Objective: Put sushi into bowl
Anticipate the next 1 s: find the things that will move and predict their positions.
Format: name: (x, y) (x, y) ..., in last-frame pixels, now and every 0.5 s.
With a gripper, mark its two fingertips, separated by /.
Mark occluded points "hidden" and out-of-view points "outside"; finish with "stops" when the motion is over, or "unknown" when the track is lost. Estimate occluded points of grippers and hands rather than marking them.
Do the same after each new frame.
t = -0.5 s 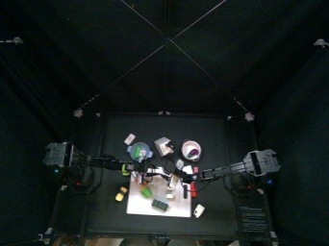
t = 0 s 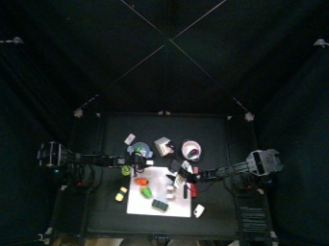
toy sushi piece: (150, 163) (145, 150) (145, 153)
robot's left gripper: (153, 162)/(153, 170) (147, 149)/(148, 156) (145, 147)/(147, 157)

